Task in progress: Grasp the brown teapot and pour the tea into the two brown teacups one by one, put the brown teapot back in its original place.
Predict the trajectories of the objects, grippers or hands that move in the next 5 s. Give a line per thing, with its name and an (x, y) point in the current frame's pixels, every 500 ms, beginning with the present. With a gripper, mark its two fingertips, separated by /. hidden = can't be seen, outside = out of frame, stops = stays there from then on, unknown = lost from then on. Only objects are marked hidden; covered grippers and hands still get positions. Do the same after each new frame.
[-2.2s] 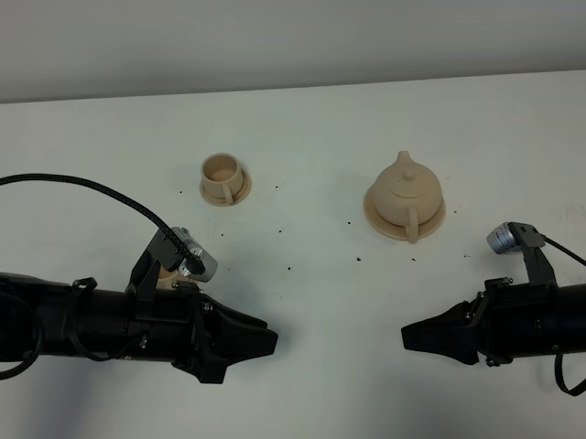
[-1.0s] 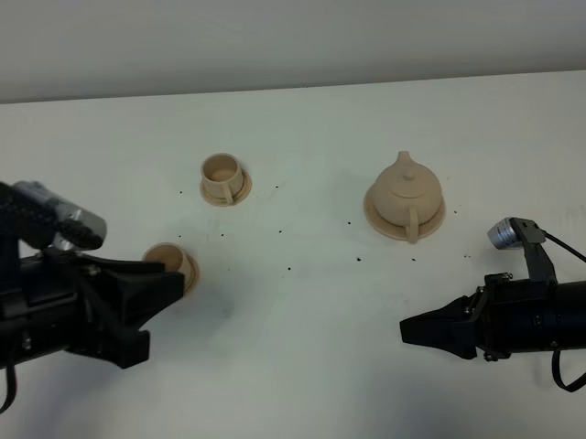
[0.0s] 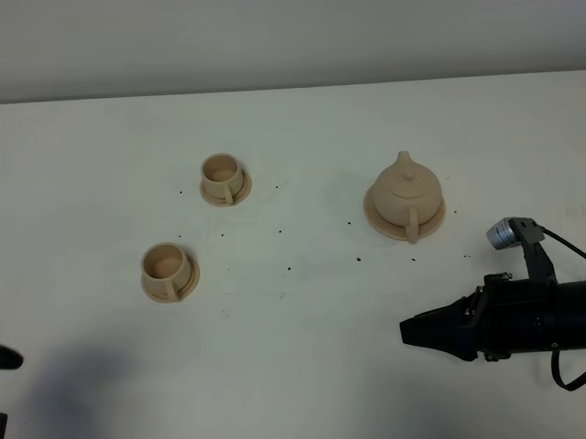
right gripper: (403, 341)/(401, 325) (402, 338)/(400, 322) (394, 294)/(391, 279) (395, 242)/(392, 228) (400, 202)/(419, 198) (402, 202)/(431, 202) (404, 219)/(432, 219) (402, 224)/(429, 223) (401, 226)/(428, 225) (404, 228)/(426, 227) (410, 228)/(424, 227)

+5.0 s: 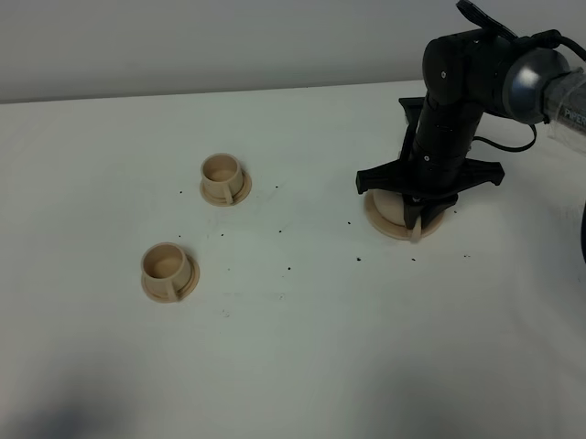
brown teapot: (407, 193) (408, 193) (408, 188) (404, 176) (395, 157) (357, 118) (302, 132) (276, 152) (279, 160) (280, 159) (270, 153)
right gripper: (410, 228)/(424, 227) (411, 228)/(425, 227) (416, 220)/(429, 218) (415, 207)/(428, 204) (409, 188)/(421, 184) (375, 151)/(387, 147) (325, 162)/(336, 155) (305, 176)/(313, 170) (310, 178)/(317, 172) (312, 173)/(318, 166) (305, 166)/(310, 157)

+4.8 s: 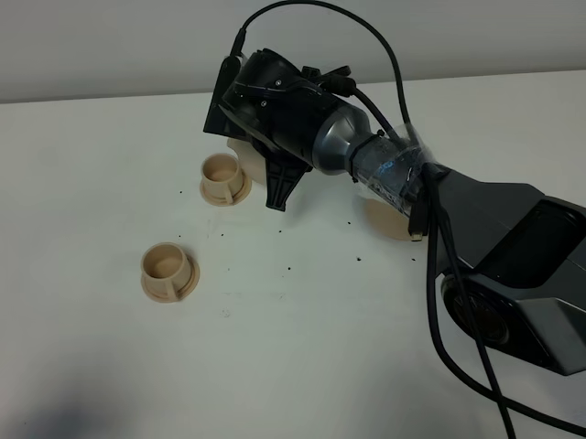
brown teapot: (273, 155) (266, 151) (261, 143) (262, 142) (262, 138) (262, 133) (262, 131) stops
right gripper: (307, 168)/(312, 160) (302, 162)/(306, 153) (299, 147)/(300, 138) (301, 140)/(301, 131) (302, 130)/(300, 121) (303, 121)/(300, 113) (303, 116)/(299, 108) (303, 114)/(299, 106) (303, 112)/(299, 104) stops

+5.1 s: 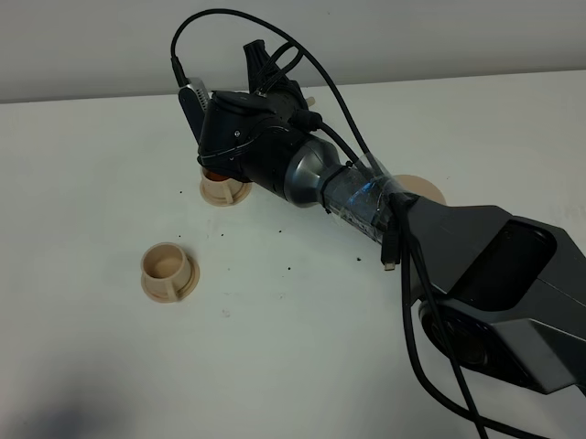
brown teapot: (260, 127) (260, 127) (260, 127) (260, 128) (260, 134) (260, 139) (252, 137) (257, 138) (262, 156) (256, 168) (256, 198)
right gripper: (305, 109)/(299, 101) (305, 109)/(299, 101) (305, 109)/(299, 101) (304, 111)/(299, 103) (301, 125)/(297, 116) (299, 139)/(299, 130) (287, 150)/(292, 141) (291, 159)/(298, 152) (293, 178)/(300, 171) (286, 191)/(293, 184) (289, 219)/(298, 212)

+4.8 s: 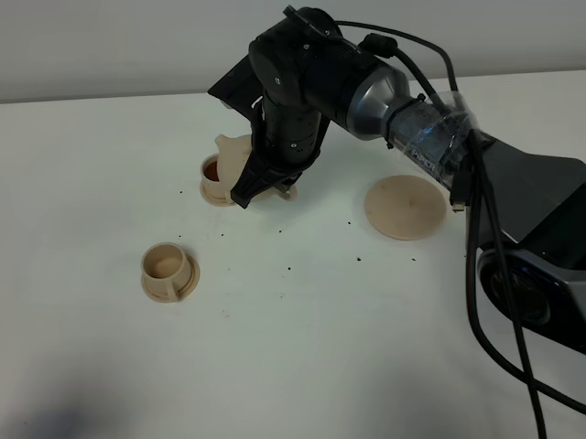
brown teapot: (254, 168) (258, 229) (232, 250) (218, 257) (214, 251) (208, 245) (204, 239) (206, 235) (201, 230) stops
right gripper: (283, 192)/(291, 185) (294, 247)/(303, 239) (271, 267)/(278, 259) (260, 270)/(265, 261) (255, 256)/(258, 246) (249, 242)/(248, 232) (246, 229)/(241, 220) (249, 225)/(244, 216) (243, 219)/(238, 210) (242, 217)/(235, 208) (242, 214)/(235, 206)

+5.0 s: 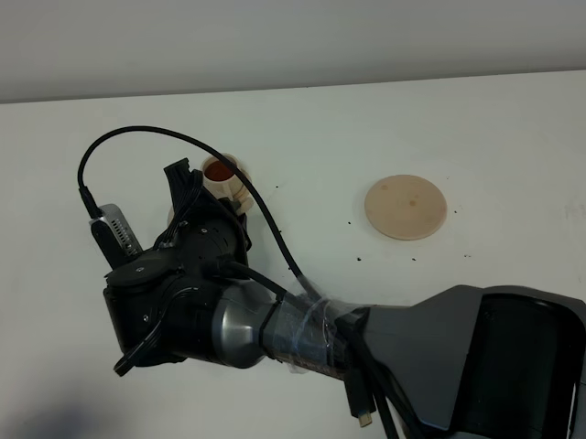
brown teapot: (203, 227) (204, 223) (204, 219) (204, 216) (204, 214) (206, 211) stops
right gripper: (243, 213)/(235, 205) (240, 207)/(232, 199) (238, 201)/(229, 194) (235, 197)/(227, 190) (236, 195)/(228, 187) (239, 193)/(231, 185) stops

